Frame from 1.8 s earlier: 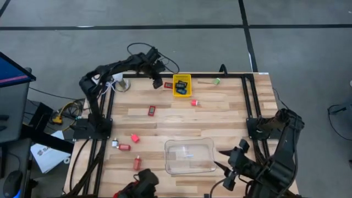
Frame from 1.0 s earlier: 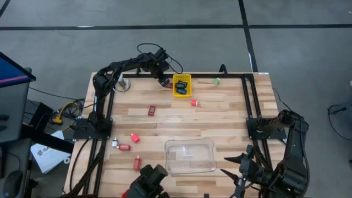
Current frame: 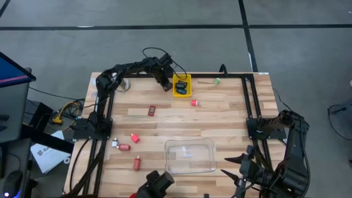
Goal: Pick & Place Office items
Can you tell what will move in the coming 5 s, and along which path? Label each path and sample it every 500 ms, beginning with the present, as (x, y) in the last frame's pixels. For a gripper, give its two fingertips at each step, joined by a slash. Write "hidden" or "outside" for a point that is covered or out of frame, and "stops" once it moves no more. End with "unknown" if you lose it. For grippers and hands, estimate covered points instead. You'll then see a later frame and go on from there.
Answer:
red rectangular device with dark face: (169, 85) (169, 86) (169, 86) (169, 87) (169, 89) (169, 90) (168, 103) (166, 107) (163, 111) (160, 115) (160, 114)
robot's left gripper: (167, 85)/(167, 85) (167, 89)/(167, 89) (170, 82)/(170, 82) (167, 80)/(167, 80) (167, 82)/(167, 82) (166, 90)/(166, 90) (164, 105)/(164, 105) (158, 114)/(158, 114) (156, 112)/(156, 118) (160, 110)/(158, 120) (162, 111)/(161, 119)
robot's right gripper: (221, 170)/(225, 160) (222, 170)/(225, 160) (222, 170)/(225, 160) (222, 170)/(225, 159) (222, 170)/(225, 160) (224, 175)/(226, 164) (225, 183)/(228, 172) (225, 182)/(228, 171) stops

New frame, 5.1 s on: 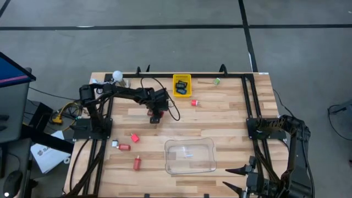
red rectangular device with dark face: (159, 114) (169, 103) (179, 91) (182, 88) (182, 86) (183, 88) stops
robot's left gripper: (162, 111)/(161, 118) (169, 105)/(169, 109) (181, 89)/(182, 93) (184, 84)/(185, 88) (182, 83)/(183, 86) (184, 83)/(186, 88) (185, 79)/(186, 85) (154, 92)/(158, 97) (143, 108)/(150, 112) (146, 112)/(153, 117) (151, 108)/(158, 112)
robot's right gripper: (223, 181)/(225, 170) (223, 182)/(225, 171) (223, 182)/(226, 171) (226, 186)/(228, 174) (224, 183)/(226, 172) (224, 184)/(226, 173) (224, 184)/(226, 173) (227, 187)/(229, 176) (228, 189)/(229, 177) (230, 195)/(231, 183) (230, 195)/(231, 183)

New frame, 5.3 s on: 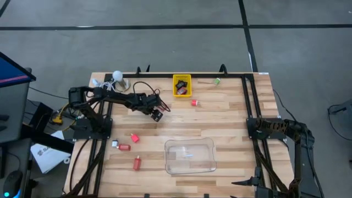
red rectangular device with dark face: (161, 107) (162, 107) (162, 107) (162, 107) (164, 108) (164, 112) (164, 116) (165, 117) (166, 116) (167, 112) (176, 101)
robot's left gripper: (151, 108)/(157, 113) (156, 100)/(158, 110) (160, 97)/(162, 106) (161, 97)/(165, 104) (162, 105)/(165, 113) (160, 111)/(163, 119) (157, 111)/(159, 121) (161, 110)/(163, 120) (162, 112)/(164, 122) (164, 113)/(165, 117) (174, 99)/(175, 103)
robot's right gripper: (230, 196)/(231, 183) (229, 197)/(230, 185) (224, 193)/(226, 181) (222, 192)/(224, 180) (223, 194)/(225, 182) stops

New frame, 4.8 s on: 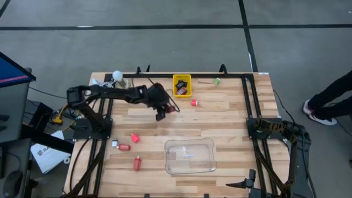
red rectangular device with dark face: (171, 109) (184, 89) (183, 87) (183, 87) stops
robot's left gripper: (169, 108)/(170, 112) (182, 88)/(183, 92) (180, 86)/(182, 90) (181, 85)/(183, 89) (178, 82)/(181, 89) (149, 103)/(152, 109) (131, 129)/(134, 137) (122, 137)/(124, 147) (127, 138)/(130, 150) (126, 139)/(129, 151) (123, 140)/(125, 152)

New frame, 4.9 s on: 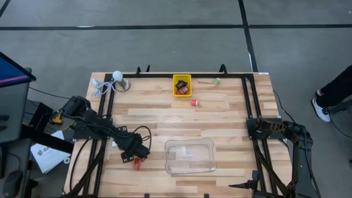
red wall charger: (124, 147) (124, 147) (139, 150) (153, 152) (168, 155) (183, 156) (189, 156) (182, 154) (177, 152) (178, 150) (178, 148)
clear plastic container: (190, 156) (190, 156) (190, 156) (190, 156) (193, 156) (201, 157) (203, 157) (198, 158) (194, 158) (190, 156) (187, 154)
robot's left gripper: (122, 139)/(124, 151) (123, 143)/(126, 153) (125, 148)/(126, 152) (146, 144)/(147, 148) (175, 155)/(174, 160) (189, 153)/(188, 158) (188, 157)/(187, 161) (180, 156)/(180, 160) (177, 150)/(176, 154) (173, 140)/(172, 144) (176, 143)/(175, 147)
robot's right gripper: outside/(228, 186) outside/(230, 188) outside/(231, 189) outside/(231, 188) outside/(231, 187) outside/(233, 189) outside/(234, 190) outside/(234, 190) outside/(234, 190) outside/(234, 190) outside/(232, 188)

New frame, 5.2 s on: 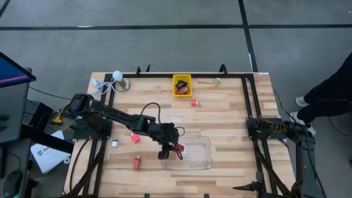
red wall charger: (179, 147) (185, 151) (187, 153) (187, 153) (187, 153) (187, 153) (187, 153) (187, 153) (187, 153) (188, 153) (191, 152)
red wall charger: (137, 163) (137, 163) (137, 163) hidden hidden hidden (148, 169) (168, 163) (174, 149) (176, 149) (176, 157)
robot's left gripper: (178, 146)/(178, 150) (182, 141)/(179, 154) (154, 145)/(154, 156) (135, 156)/(141, 163) (131, 160)/(139, 166) (133, 163)/(140, 166) (147, 171)/(149, 174) (176, 163)/(176, 166) (174, 149)/(174, 152) (175, 147)/(176, 151) (179, 145)/(179, 153)
robot's right gripper: outside/(232, 188) outside/(232, 189) outside/(232, 189) outside/(232, 189) outside/(235, 191) outside/(235, 191) outside/(235, 191) outside/(235, 191) outside/(239, 194) stops

